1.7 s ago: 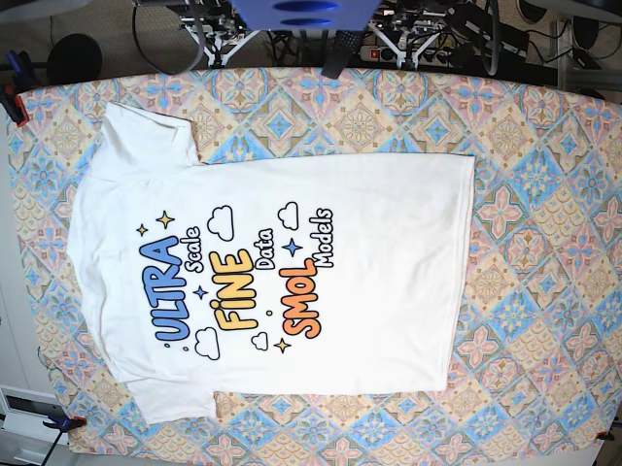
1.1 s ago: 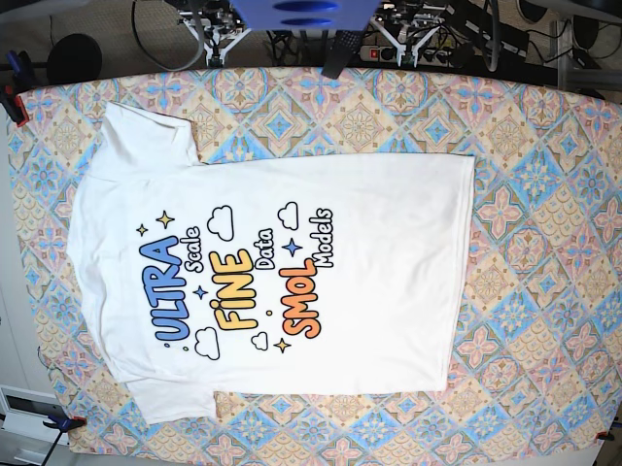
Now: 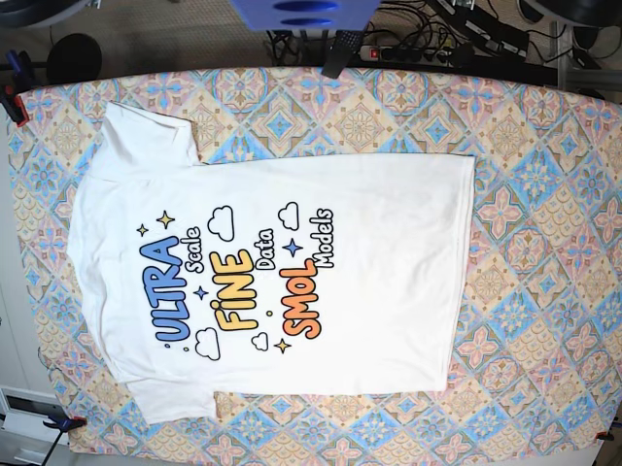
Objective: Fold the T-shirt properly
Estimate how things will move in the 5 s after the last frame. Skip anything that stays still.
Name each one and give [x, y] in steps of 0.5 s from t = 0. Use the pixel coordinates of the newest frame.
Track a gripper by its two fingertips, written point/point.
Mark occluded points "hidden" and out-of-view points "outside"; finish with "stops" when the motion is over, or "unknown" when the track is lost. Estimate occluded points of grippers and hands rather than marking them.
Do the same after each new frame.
white printed T-shirt: [264, 269] [264, 269] [264, 269] [264, 269] [264, 269] [269, 264] [278, 256] [280, 255] stops
robot's left gripper: outside [437, 72]/[435, 71] [457, 127]/[439, 135] [459, 158]/[444, 170] [426, 164]/[425, 164] [442, 155]/[442, 155] [453, 148]/[453, 148] stops
robot's right gripper: outside [98, 51]/[96, 51] [100, 76]/[99, 76] [100, 74]/[99, 74] [104, 93]/[99, 91] [118, 97]/[100, 92] [123, 104]/[107, 98] [134, 95]/[117, 90] [148, 104]/[134, 96] [157, 105]/[142, 98] [169, 98]/[167, 98]

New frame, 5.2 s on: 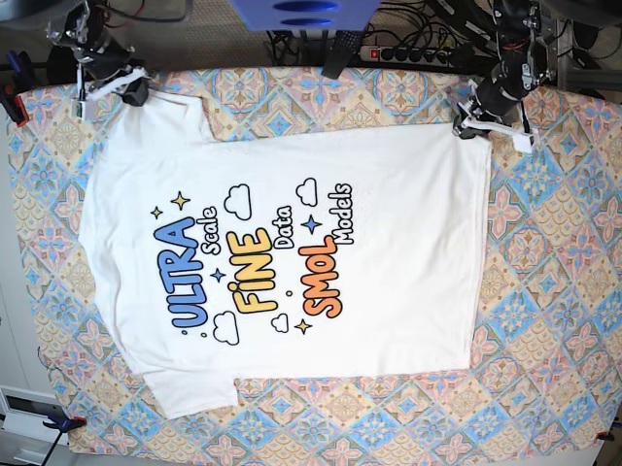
white printed T-shirt: [282, 249] [272, 212] [272, 208] [273, 232] [274, 244] [275, 245] [276, 246] [278, 246] [281, 244] stops
robot's left gripper: [455, 134]/[455, 135] [451, 89]/[450, 89] [457, 91]/[457, 91] [469, 172]/[468, 173] [472, 209]/[472, 210] [481, 199]/[468, 211] [482, 150]/[469, 162] [445, 176]/[442, 179] [451, 172]/[450, 172] [451, 163]/[450, 164] [451, 163]/[450, 164]
robot's right gripper: [151, 92]/[150, 91] [127, 52]/[125, 51] [123, 61]/[121, 60] [120, 132]/[118, 132] [128, 190]/[126, 190] [147, 206]/[128, 204] [140, 168]/[120, 166] [141, 151]/[123, 147] [134, 149]/[118, 138] [129, 159]/[113, 145] [123, 145]/[107, 131]

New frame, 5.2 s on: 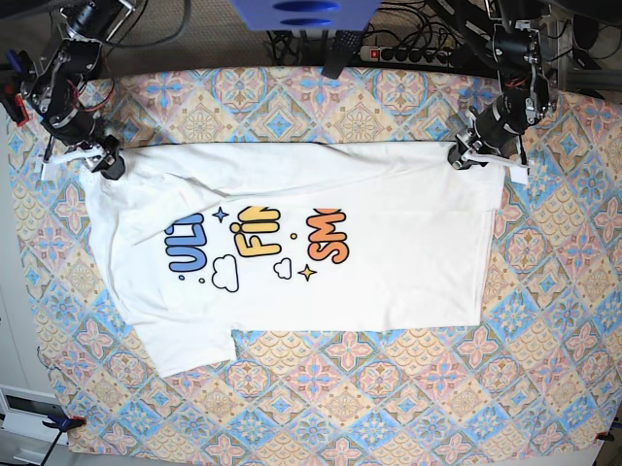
white printed T-shirt: [284, 241] [285, 233] [287, 215] [288, 193] [294, 184] [294, 184] [294, 184] [294, 184] [294, 183] stops
robot's left gripper: [451, 163]/[450, 164] [456, 152]/[455, 153] [465, 119]/[464, 120] [464, 102]/[463, 103] [470, 91]/[469, 92] [472, 91]/[471, 91] stops
robot's right gripper: [127, 159]/[113, 144] [118, 144]/[116, 141] [99, 101]/[95, 99] [98, 85]/[94, 83] [94, 90]/[90, 88] [94, 90]/[90, 88] [103, 101]/[84, 90] [113, 99]/[96, 87] [124, 111]/[113, 102] [116, 98]/[115, 97] [116, 94]/[114, 92]

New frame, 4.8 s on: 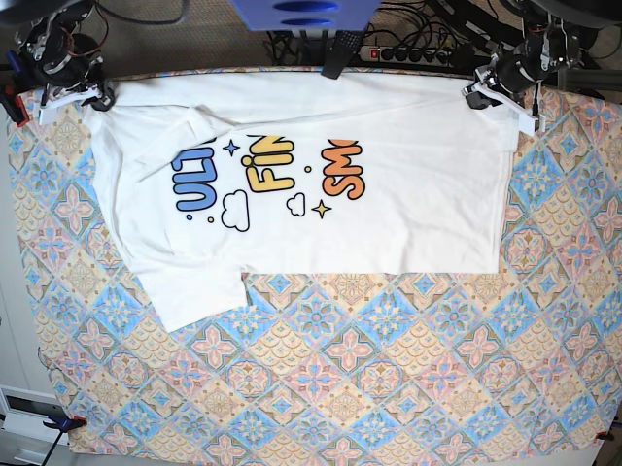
robot's left gripper: [474, 95]/[472, 96] [474, 92]/[465, 95] [488, 78]/[468, 83] [513, 54]/[490, 59] [542, 64]/[521, 71] [582, 139]/[561, 149] [545, 231]/[523, 241] [498, 241]/[476, 250] [492, 238]/[471, 248] [459, 240]/[450, 244] [462, 225]/[461, 226]
robot's right gripper: [116, 94]/[114, 92] [120, 97]/[111, 88] [113, 87]/[102, 77] [98, 83]/[87, 73] [87, 96]/[70, 81] [63, 103]/[45, 88] [97, 162]/[69, 156] [116, 192]/[86, 190] [113, 189]/[83, 188] [113, 189]/[82, 187] [105, 208]/[77, 205]

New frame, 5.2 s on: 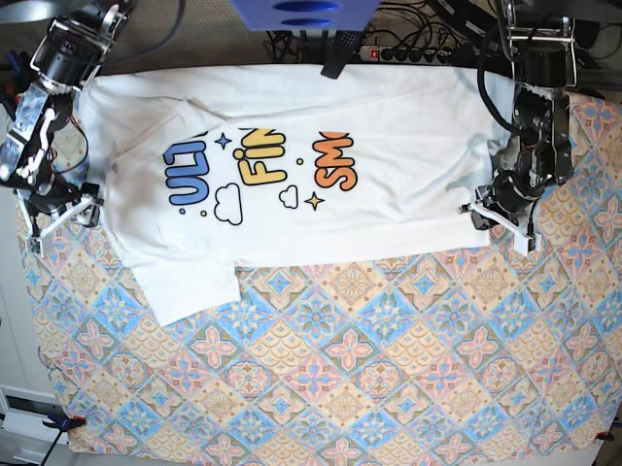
white printed T-shirt: [286, 170] [286, 169] [287, 168] [286, 168] [288, 163] [288, 147] [285, 129] [280, 123] stops
robot's left gripper: [473, 222]/[471, 222] [482, 217]/[480, 218] [482, 214]/[480, 215] [482, 214]/[480, 215] [478, 228]/[477, 228] [493, 194]/[491, 194] [490, 150]/[488, 150] [474, 134]/[467, 134] [518, 126]/[496, 130] [520, 137]/[498, 143] [521, 138]/[499, 144]
robot's right gripper: [98, 211]/[71, 205] [128, 235]/[102, 237] [140, 240]/[114, 242] [135, 238]/[134, 239] [108, 228]/[106, 228] [82, 199]/[81, 200] [88, 168]/[87, 169] [94, 152]/[91, 153] [90, 163]/[76, 169] [81, 175]/[67, 182] [96, 185]/[82, 193]

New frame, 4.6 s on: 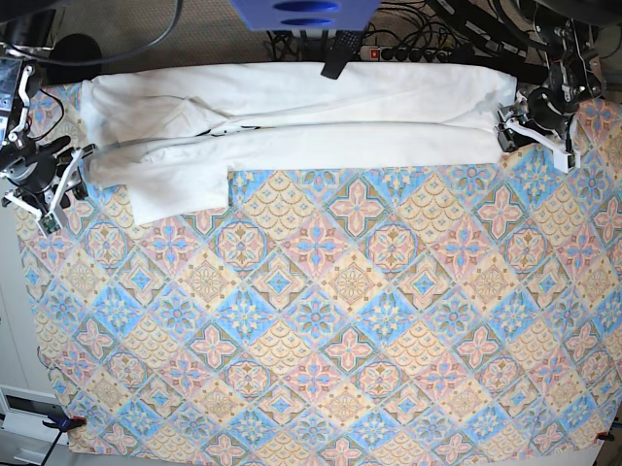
robot's left gripper: [521, 138]/[499, 144] [521, 141]/[498, 147] [511, 159]/[489, 165] [511, 159]/[488, 165] [511, 159]/[488, 165] [511, 159]/[488, 165] [511, 160]/[488, 166] [511, 160]/[489, 166] [511, 160]/[489, 166] [534, 152]/[494, 150] [511, 117]/[475, 117]
robot's right gripper: [81, 181]/[67, 188] [116, 194]/[101, 202] [144, 199]/[128, 208] [149, 186]/[121, 201] [146, 187]/[131, 196] [130, 188]/[129, 189] [130, 166]/[129, 167] [118, 108]/[116, 109] [117, 99]/[99, 111] [134, 123]/[115, 133] [140, 128]/[121, 138]

